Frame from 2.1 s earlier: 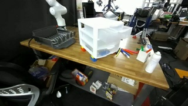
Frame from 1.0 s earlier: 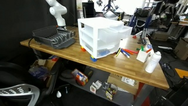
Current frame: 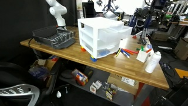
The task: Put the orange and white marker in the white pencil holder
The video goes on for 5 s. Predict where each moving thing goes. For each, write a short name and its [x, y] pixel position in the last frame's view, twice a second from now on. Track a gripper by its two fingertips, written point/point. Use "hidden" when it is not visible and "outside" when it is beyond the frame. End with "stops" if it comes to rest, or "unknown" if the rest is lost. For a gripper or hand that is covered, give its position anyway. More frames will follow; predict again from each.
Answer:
gripper: [155, 27]/[144, 25] [146, 30]/[135, 29] [143, 36]/[133, 34] [143, 40]/[134, 37] [144, 42]/[135, 39] [143, 46]/[137, 42] [145, 50]/[139, 46] [144, 53]/[138, 49] [144, 54]/[139, 49] [144, 54]/[138, 50] [142, 53]/[140, 51]

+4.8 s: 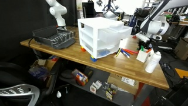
orange and white marker: hidden hidden hidden hidden [135, 34] [138, 31] [142, 34] [145, 38] [145, 44] [144, 47] [144, 49]
dark green marker: [141, 49] [140, 50] [135, 47] [130, 45] [125, 42] [122, 40] stops
gripper: [143, 53]/[139, 50] [141, 52]/[140, 51] [134, 45]/[134, 44] [129, 33]/[129, 32] [133, 31]/[132, 30] [139, 29]/[137, 28] [142, 32]/[141, 31] [145, 37]/[144, 35] [144, 42]/[143, 41] [143, 44]/[142, 43] [142, 47]/[141, 46]

